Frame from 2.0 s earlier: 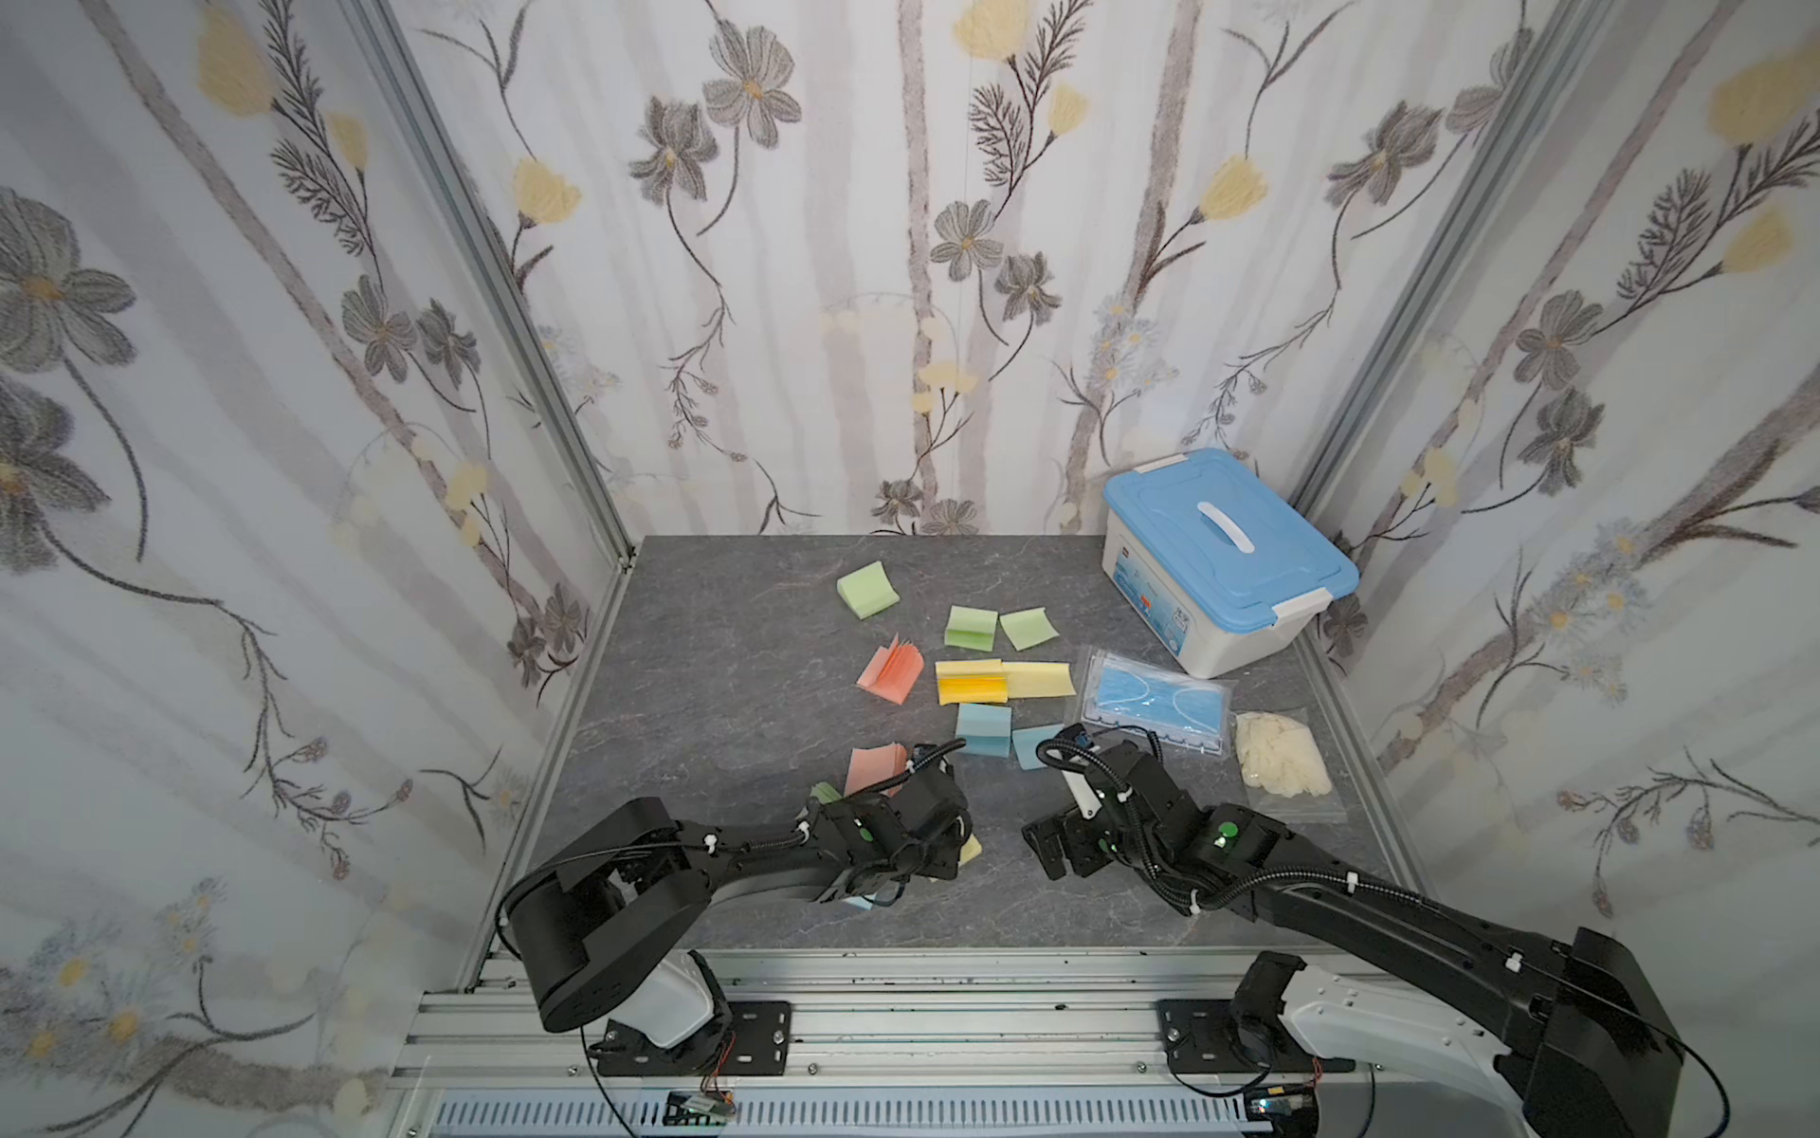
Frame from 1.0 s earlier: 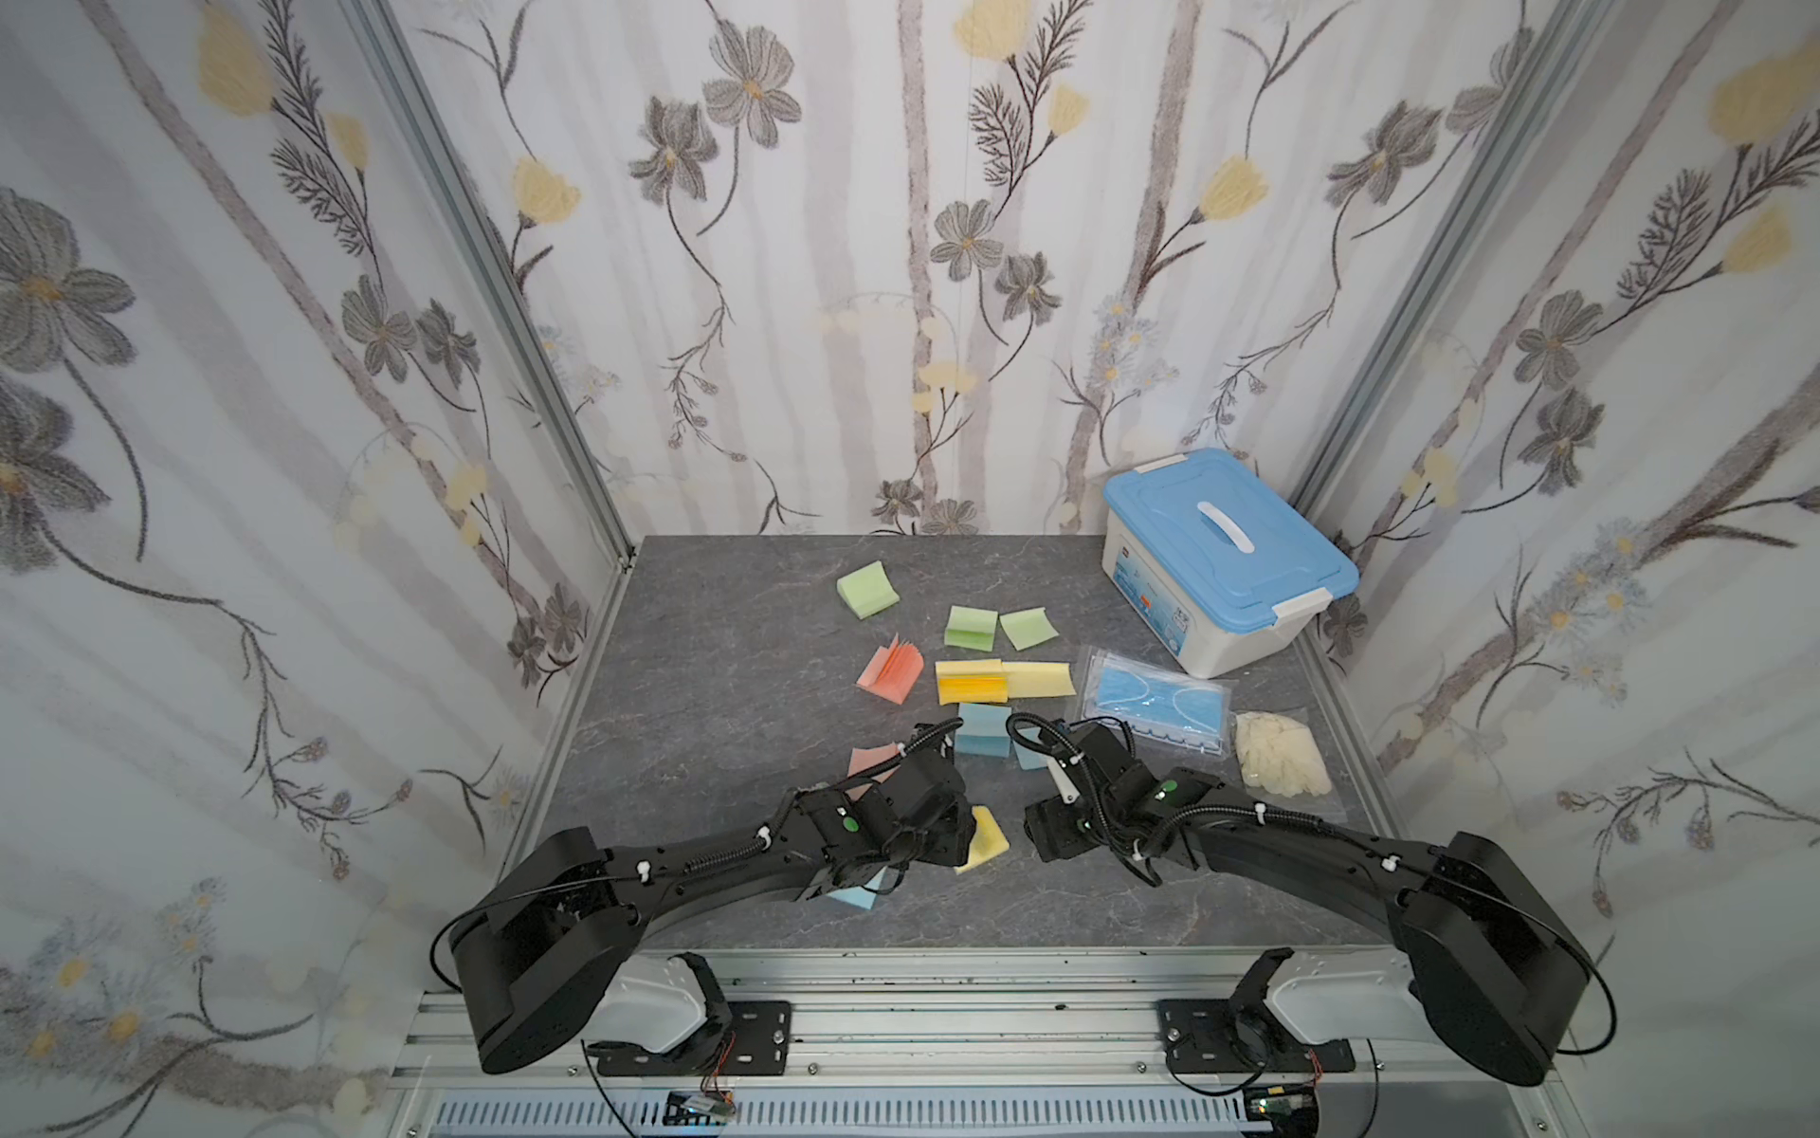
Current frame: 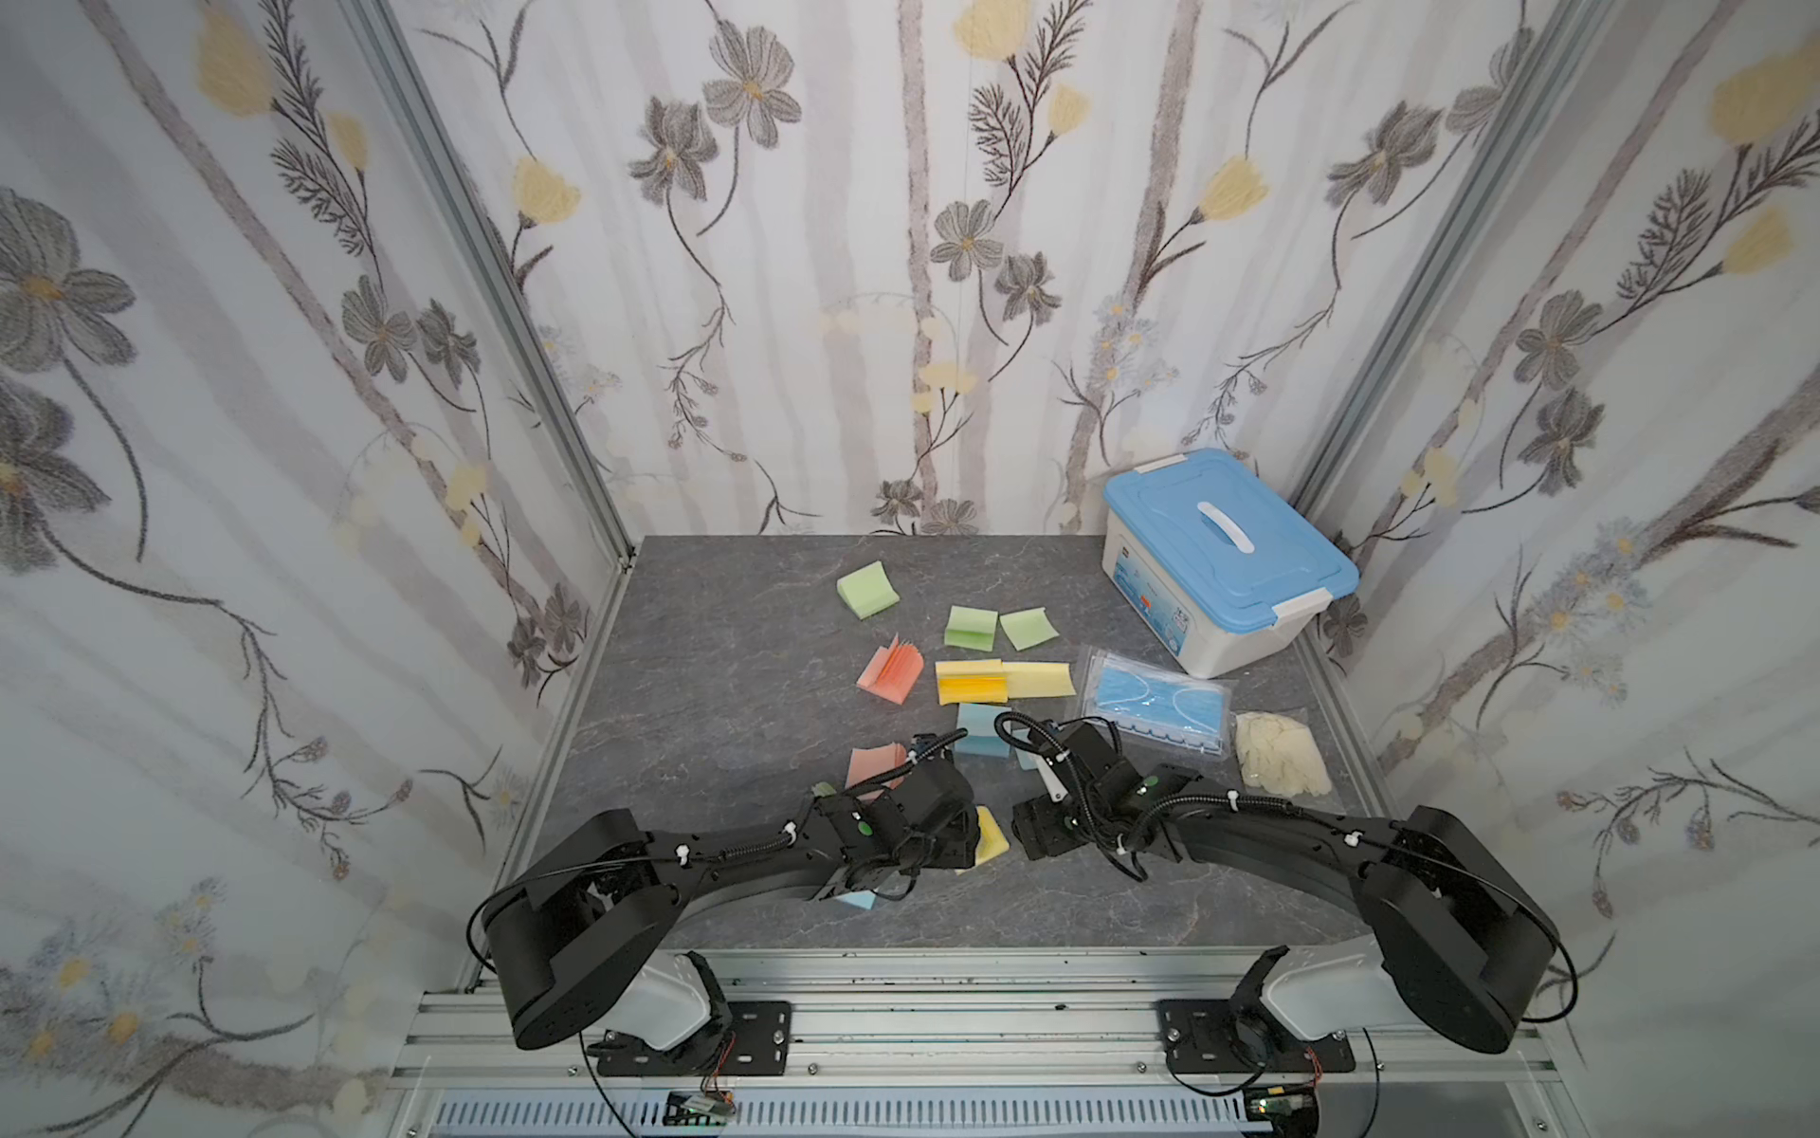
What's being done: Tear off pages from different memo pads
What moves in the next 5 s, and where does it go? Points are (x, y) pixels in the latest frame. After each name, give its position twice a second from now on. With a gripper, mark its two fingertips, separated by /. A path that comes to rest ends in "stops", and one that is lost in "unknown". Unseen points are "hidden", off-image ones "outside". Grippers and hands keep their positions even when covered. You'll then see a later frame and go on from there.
left gripper: (967, 853)/(970, 825) (965, 853)/(969, 824) (970, 851)/(975, 822) (967, 852)/(973, 824) (964, 853)/(970, 825) (958, 856)/(964, 828) (953, 856)/(958, 828) (948, 860)/(953, 833) (943, 863)/(949, 837) (941, 865)/(947, 839) (944, 889)/(945, 861)
right gripper: (1024, 848)/(1055, 842) (1024, 848)/(1055, 842) (1024, 848)/(1055, 842) (1022, 844)/(1054, 839) (1021, 839)/(1052, 836) (998, 834)/(1027, 836) (1004, 845)/(1032, 845) (999, 842)/(1027, 843) stops

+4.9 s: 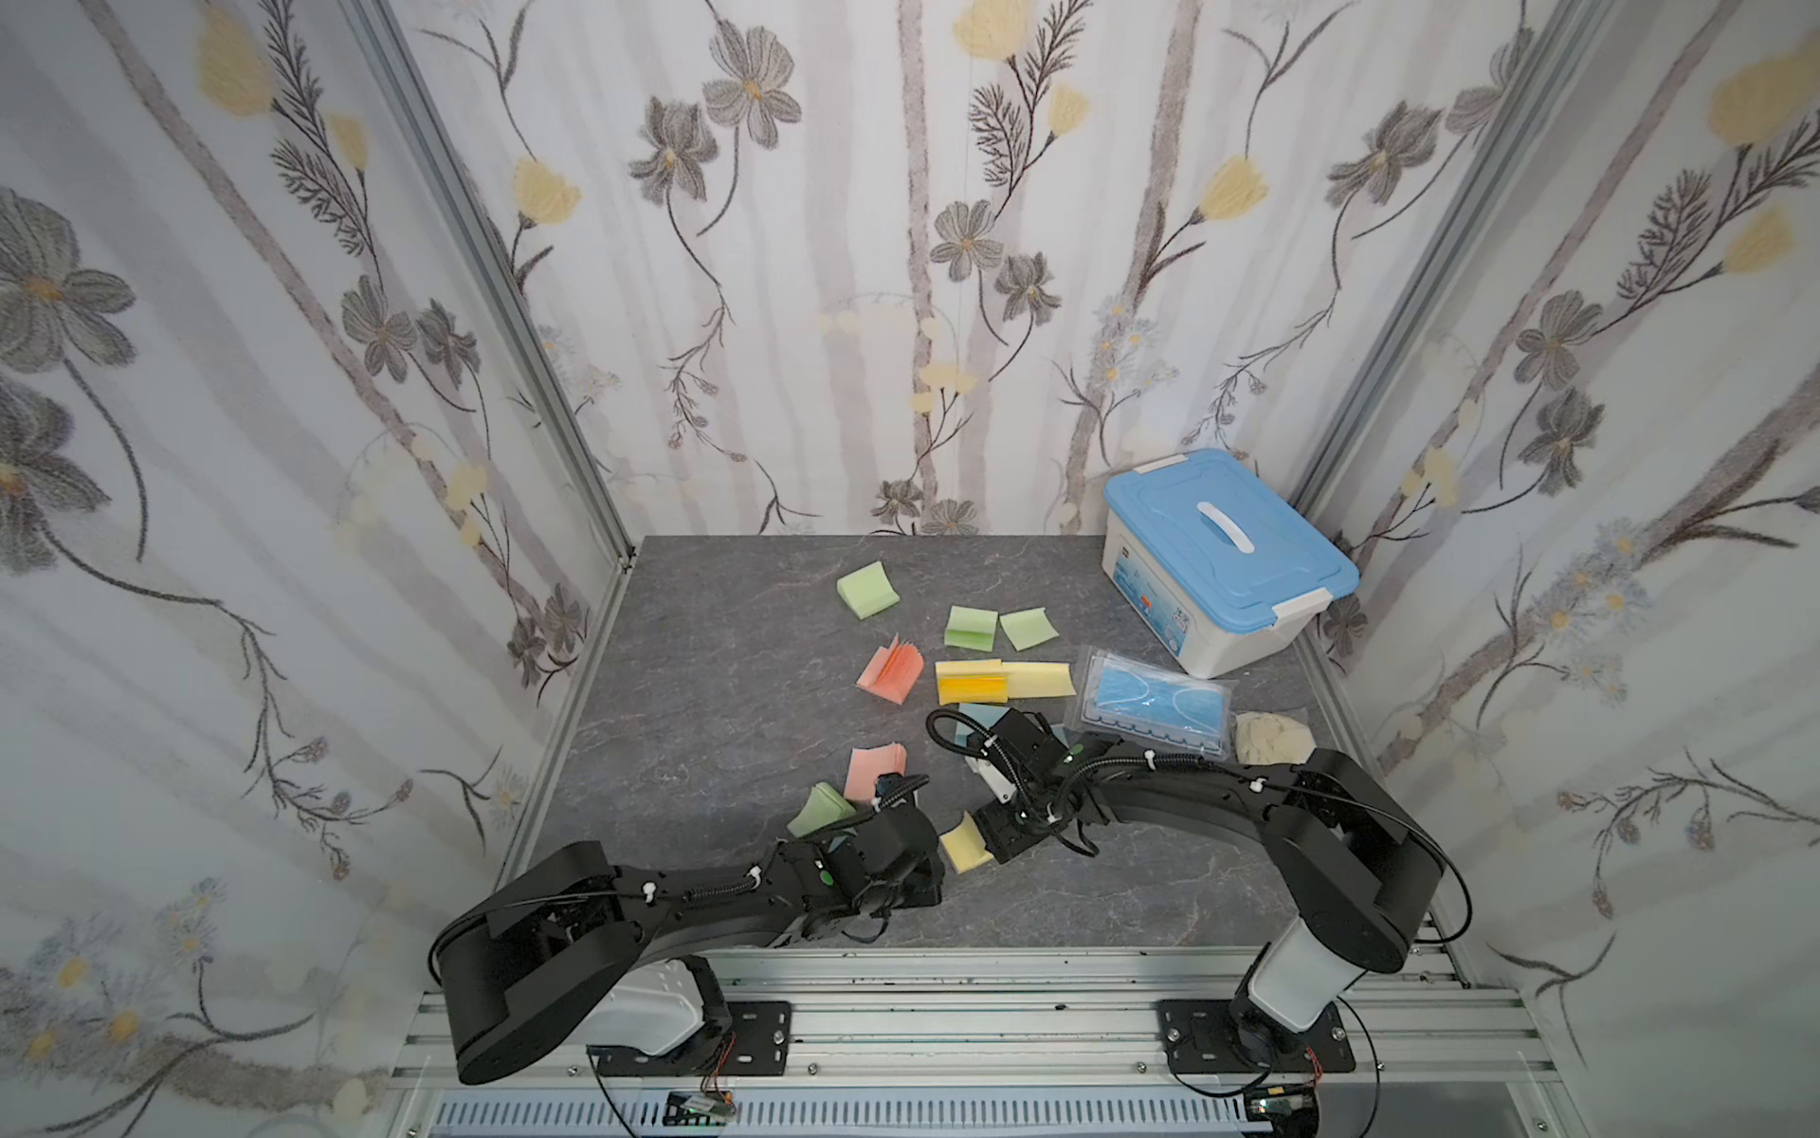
small yellow memo pad: (967, 842) (973, 839) (985, 839) (998, 836) (1004, 834) (1004, 834) (991, 838) (975, 813) (961, 792) (957, 825) (961, 842)
small yellow memo page: (967, 842) (973, 839) (985, 839) (998, 834) (1004, 829) (1004, 828) (996, 826) (979, 799) (964, 776) (966, 799) (970, 814)
left gripper: (936, 890)/(938, 862) (975, 885)/(973, 856) (971, 854)/(973, 832) (970, 827)/(971, 805) (932, 830)/(930, 804) (891, 849)/(887, 819) (884, 856)/(883, 816) (895, 859)/(910, 812) (910, 862)/(941, 813) (922, 864)/(954, 822) (930, 862)/(961, 834)
right gripper: (987, 848)/(1015, 848) (987, 848)/(1015, 848) (989, 844)/(1015, 842) (993, 837)/(1017, 836) (997, 828)/(1016, 830) (1000, 825)/(1015, 830) (999, 821)/(1011, 827) (985, 795)/(993, 801) (970, 774)/(975, 779) (970, 800)/(975, 806) (973, 817)/(978, 822)

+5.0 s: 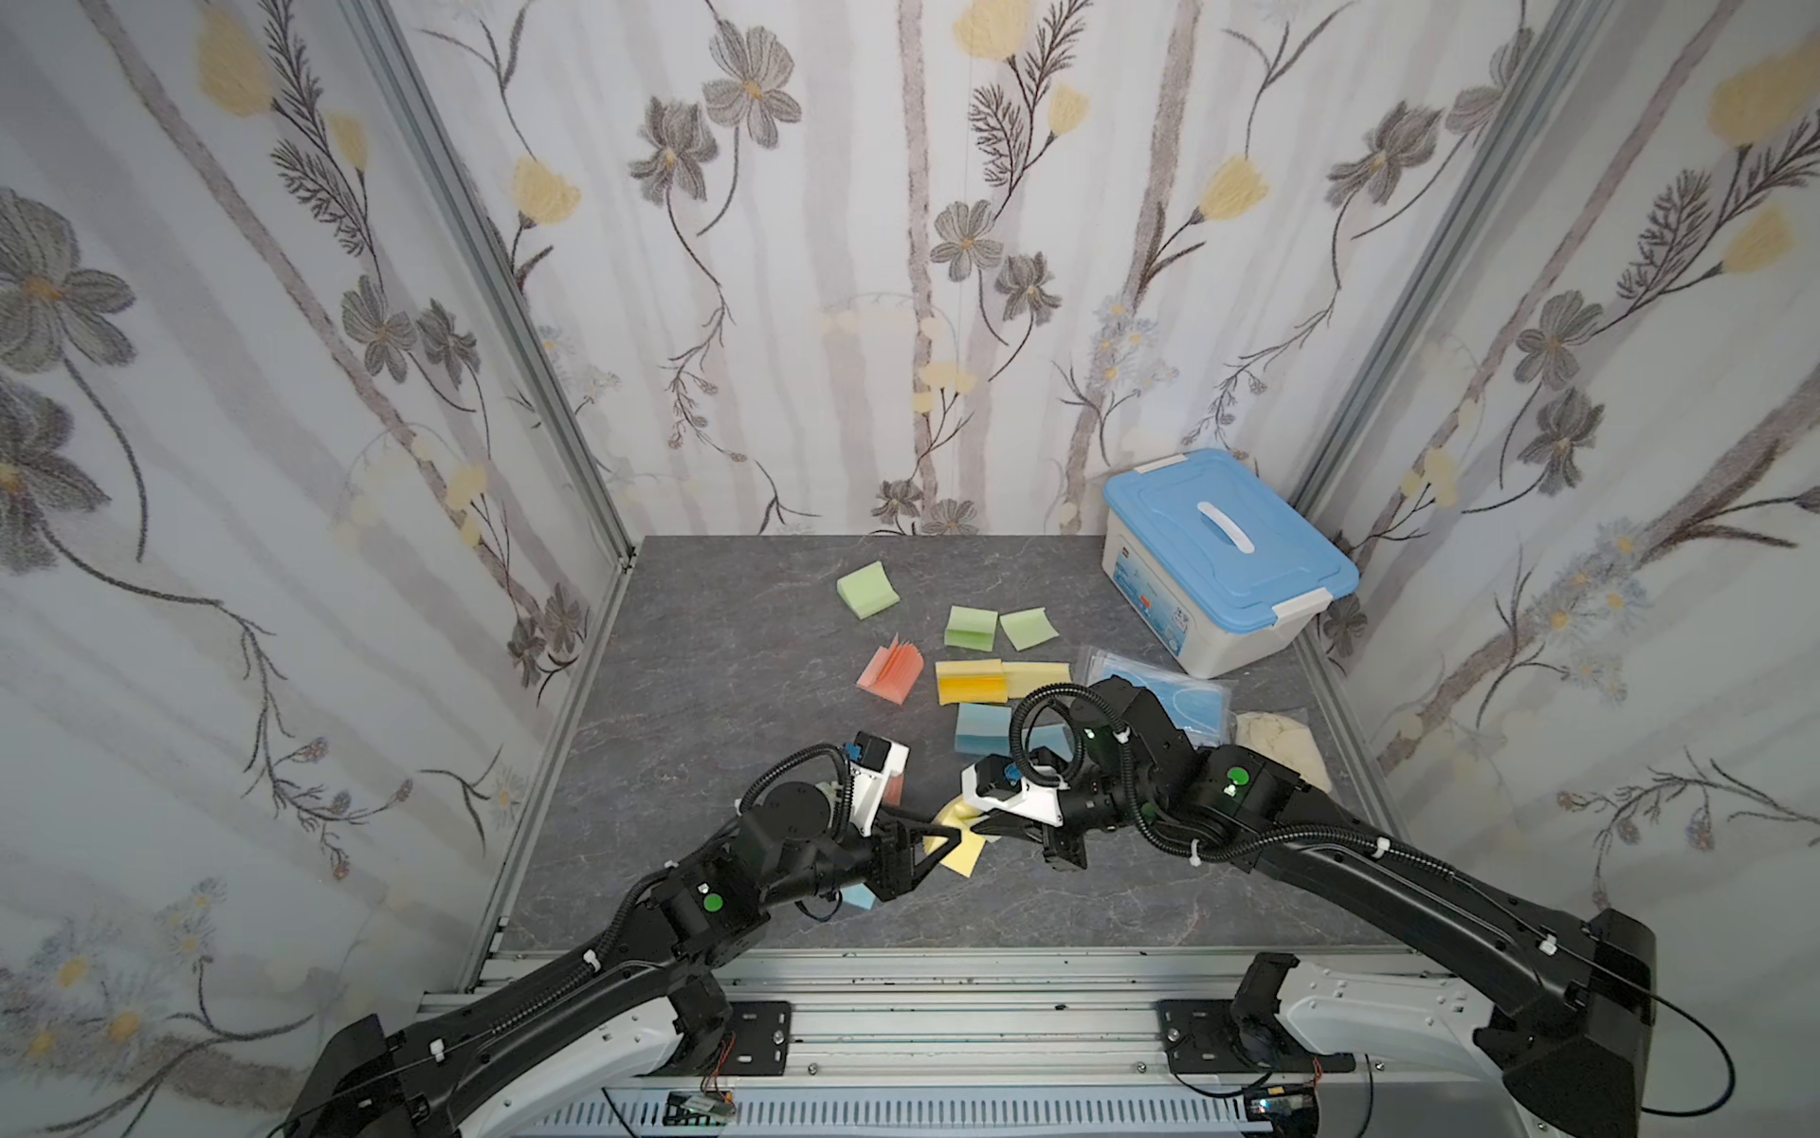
small yellow memo pad: (961, 842) (950, 822) (901, 797) (897, 793) (894, 791) (906, 789) (948, 794) (984, 798) stops
small yellow memo page: (970, 814) (970, 802) hidden hidden hidden hidden (1058, 794) stops
left gripper: (930, 862)/(961, 834) (927, 834)/(936, 822) (882, 817)/(890, 808) (877, 813)/(885, 805) (875, 811)/(883, 802) (887, 811)/(896, 801) (930, 815)/(937, 804) (962, 816)/(967, 803) (940, 797)/(940, 777) (918, 779)/(912, 752) (910, 765)/(902, 734)
right gripper: (973, 817)/(978, 822) (978, 805)/(984, 811) (990, 751)/(995, 757) (1002, 780)/(1008, 785) (1013, 799)/(1019, 806) (1021, 767)/(1031, 785) (1069, 762)/(1093, 780) (1107, 781)/(1142, 786) (1085, 789)/(1120, 793) (1063, 797)/(1099, 799) (1046, 805)/(1083, 804)

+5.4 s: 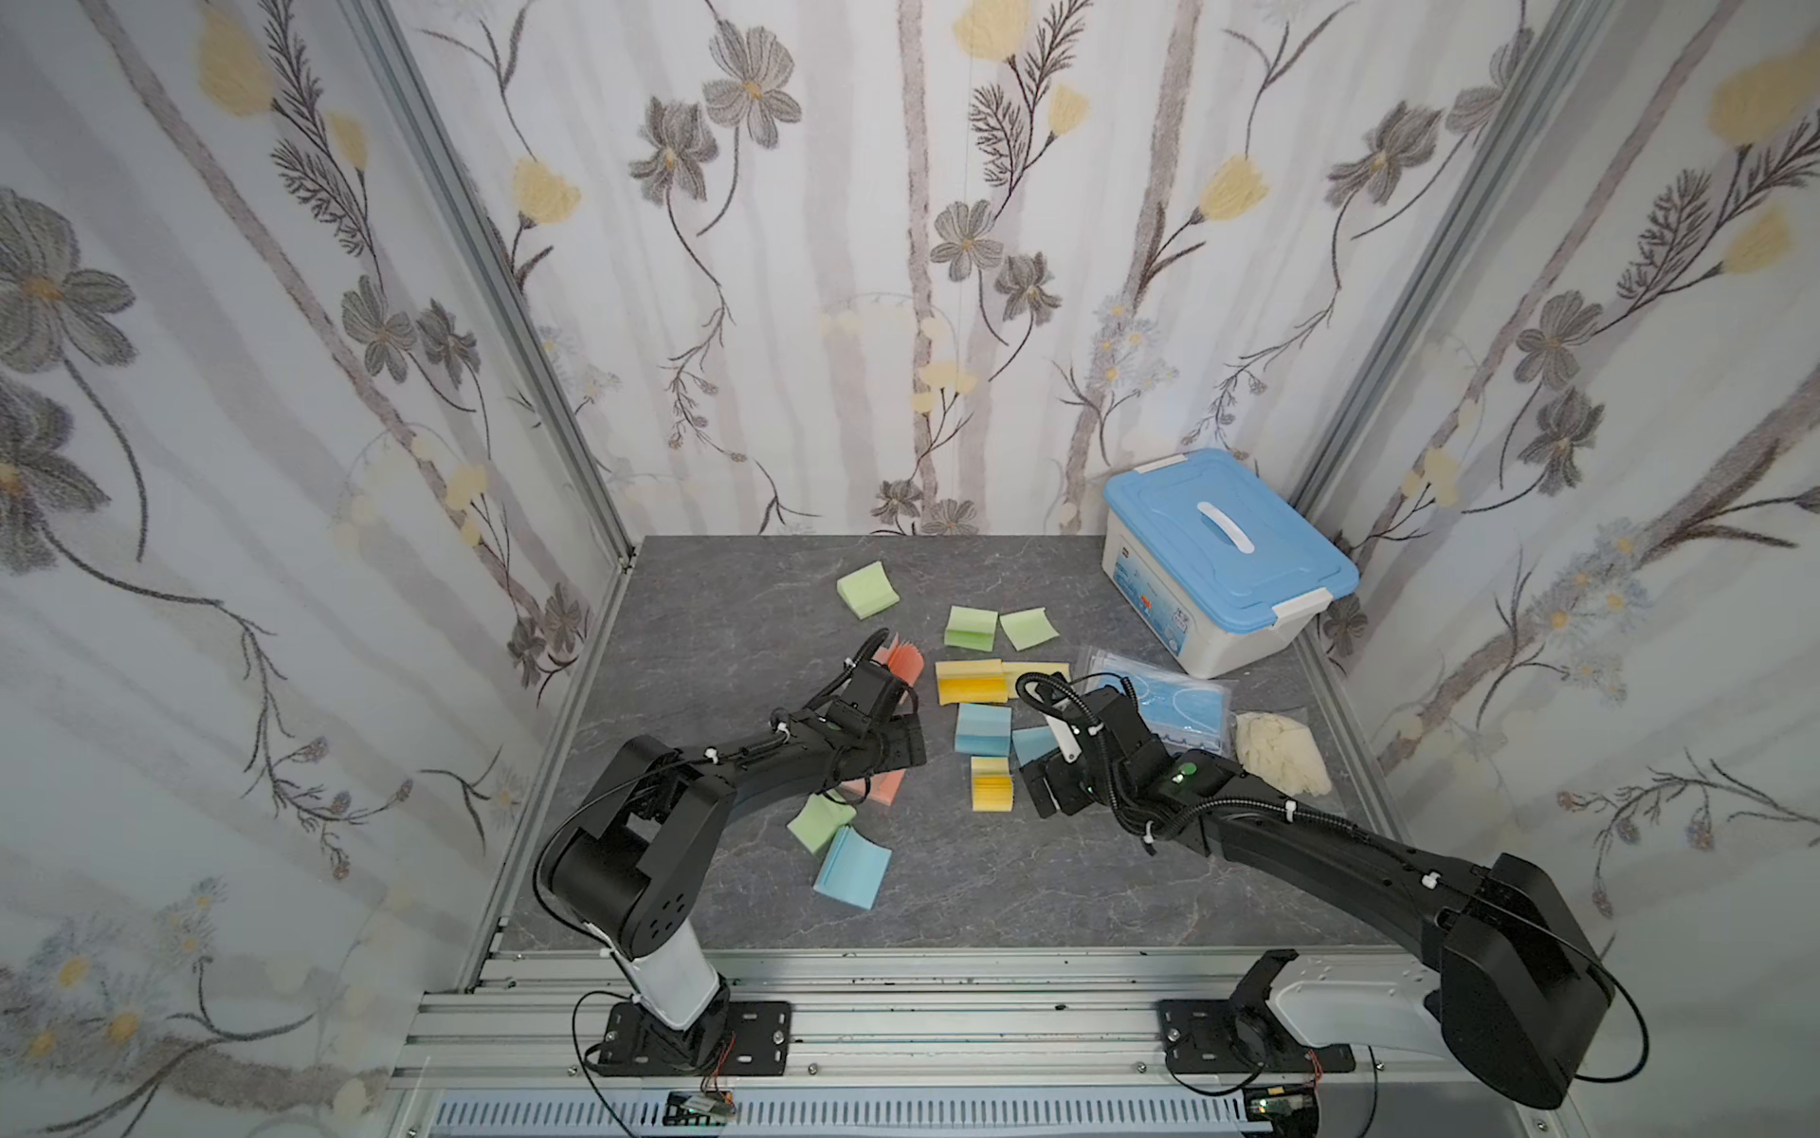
pink memo pad: (879, 774) (907, 788) (918, 806) (928, 824) (931, 832) (930, 834) (928, 835) (923, 833) stops
pink memo page: (879, 774) (907, 788) (918, 806) (928, 824) (931, 832) (930, 834) (928, 835) (923, 832) (916, 826) stops
left gripper: (921, 760)/(913, 728) (941, 785)/(941, 754) (941, 812)/(944, 779) (941, 840)/(946, 804) (938, 852)/(944, 815) (929, 853)/(938, 818) (919, 853)/(931, 821) (891, 858)/(898, 821) (850, 864)/(851, 819) (832, 870)/(832, 824) (844, 872)/(852, 826)
right gripper: (1038, 811)/(1075, 808) (1038, 811)/(1075, 808) (1036, 812)/(1073, 809) (1033, 813)/(1070, 810) (1032, 814)/(1069, 811) (1008, 831)/(1044, 826) (969, 840)/(1001, 836) (938, 839)/(967, 841) (915, 839)/(938, 847) (911, 835)/(922, 843) (912, 812)/(922, 819)

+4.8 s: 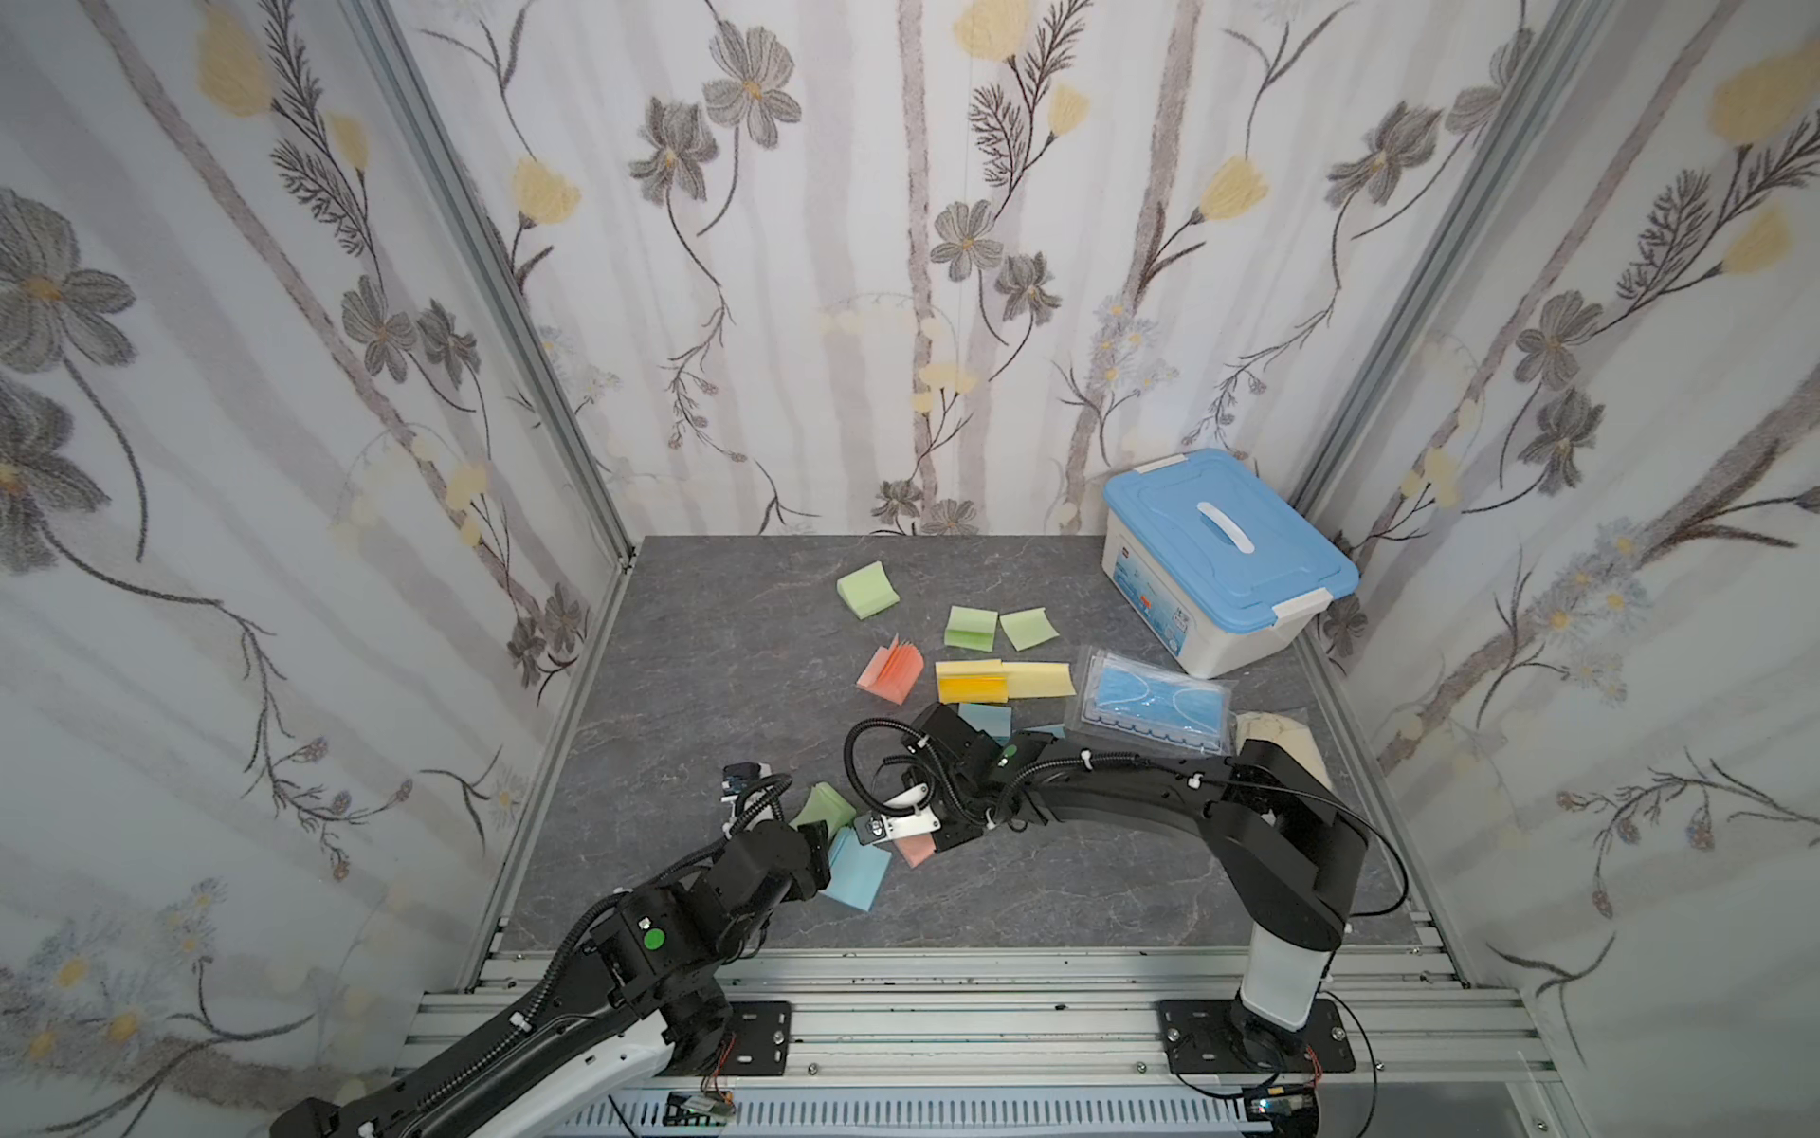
pink memo pad: (913, 834) (921, 808) (921, 839) (927, 817) (893, 794) (862, 788) (849, 789) (854, 793) (907, 817) (967, 845) (995, 845)
pink memo page: (913, 825) (921, 797) (930, 808) (953, 794) hidden hidden hidden hidden (1066, 839) stops
left gripper: (825, 873)/(825, 828) (873, 871)/(893, 822) (899, 868)/(930, 819) (907, 831)/(919, 819) (876, 811)/(884, 802) (848, 807)/(856, 798) (834, 809)/(843, 800) (840, 813)/(849, 804) (893, 831)/(899, 822) (953, 856)/(958, 845) (987, 853)/(995, 842)
right gripper: (907, 828)/(919, 836) (919, 788)/(927, 794) (930, 805)/(938, 811) (953, 791)/(961, 797) (981, 743)/(990, 748) (995, 834)/(1004, 840) (1003, 862)/(1011, 868) (1009, 848)/(1023, 862) (1049, 814)/(1072, 853) (1092, 811)/(1126, 825) (1078, 817)/(1115, 828)

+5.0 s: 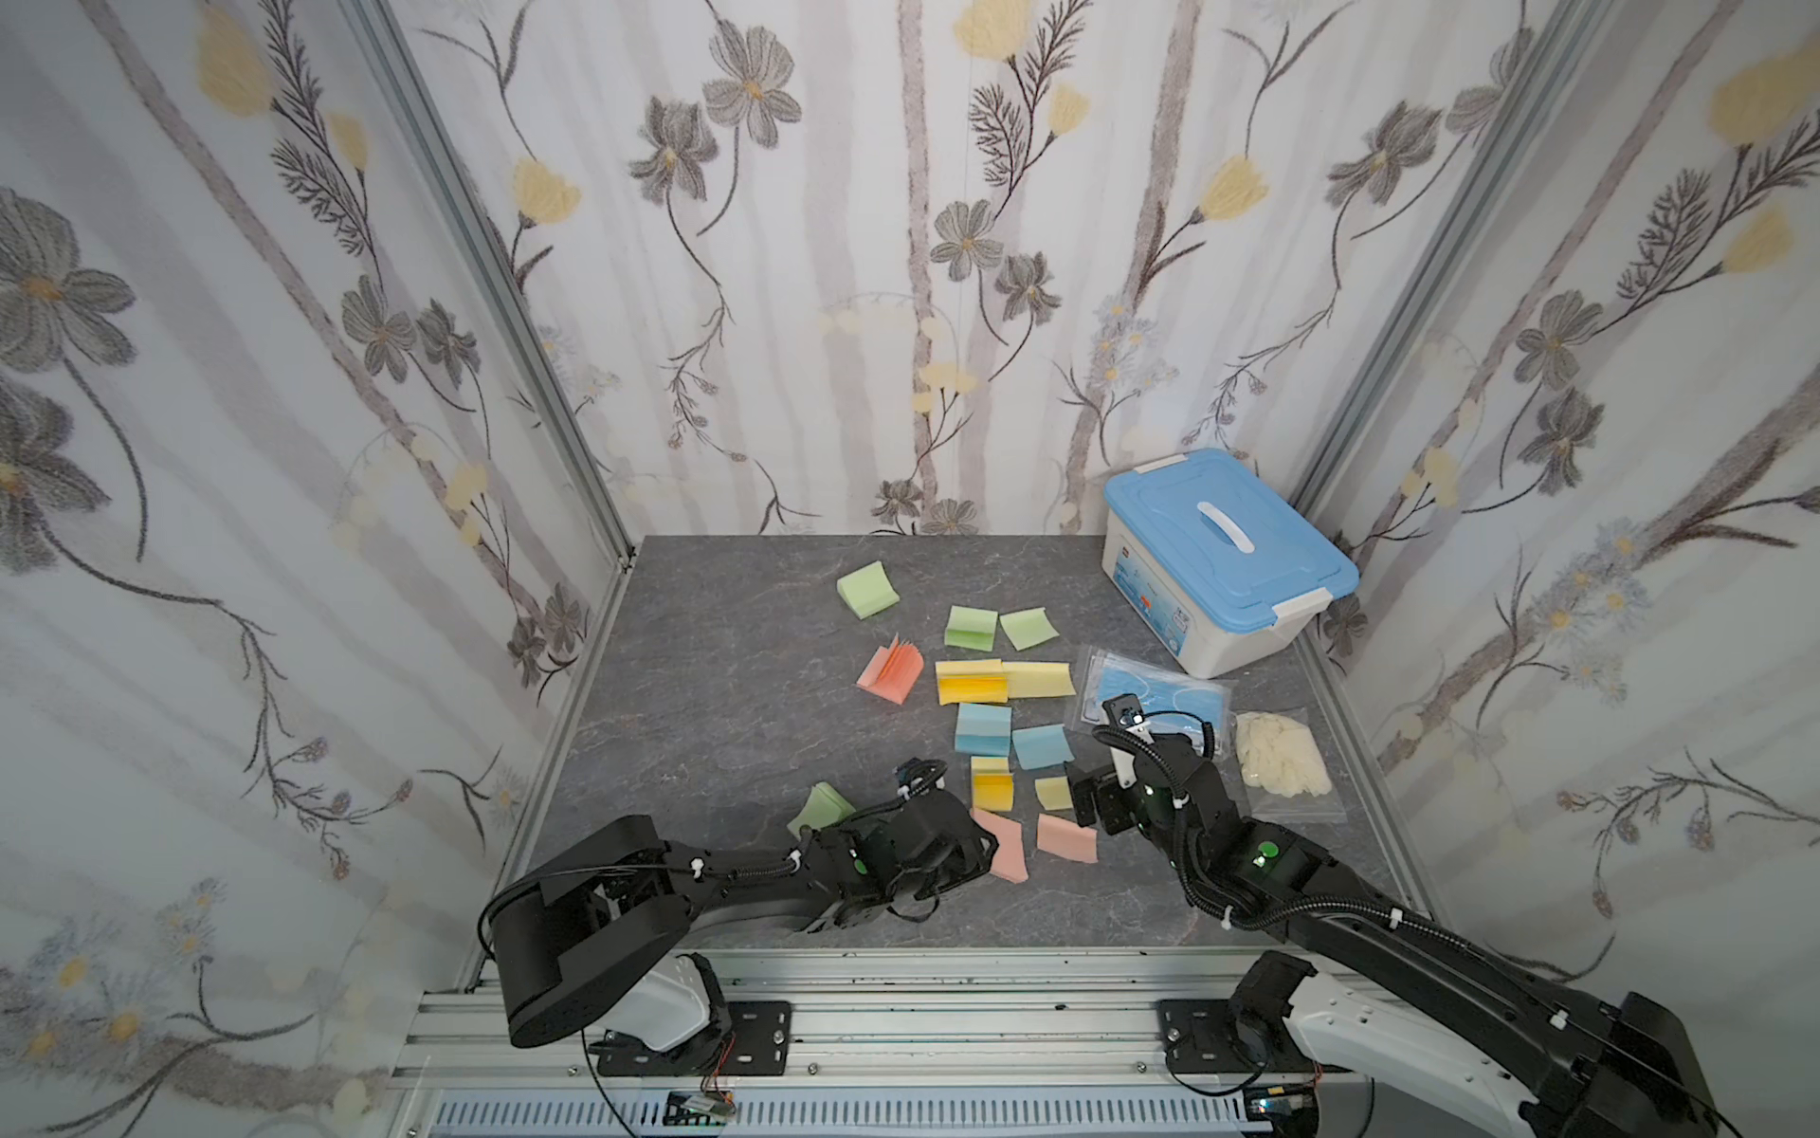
coral red memo pad: (890, 671) (890, 671) (890, 671) (890, 674) (876, 700) (867, 749) stops
left gripper: (987, 853)/(995, 842) (957, 748)/(960, 728) (927, 643)/(924, 615) (919, 646)/(907, 629) (901, 708)/(899, 680) (890, 748)/(885, 719) (875, 757)/(872, 725) (869, 758)/(866, 726) (859, 760)/(856, 729) stops
right gripper: (1078, 817)/(1115, 828) (1071, 819)/(1108, 828) (1064, 822)/(1101, 828) (1055, 825)/(1092, 828) (1046, 825)/(1083, 828) (1038, 831)/(1075, 831) (1021, 841)/(1058, 841) (1008, 843)/(1045, 843) (989, 824)/(1026, 823) (916, 776)/(953, 770) (884, 762)/(919, 757)

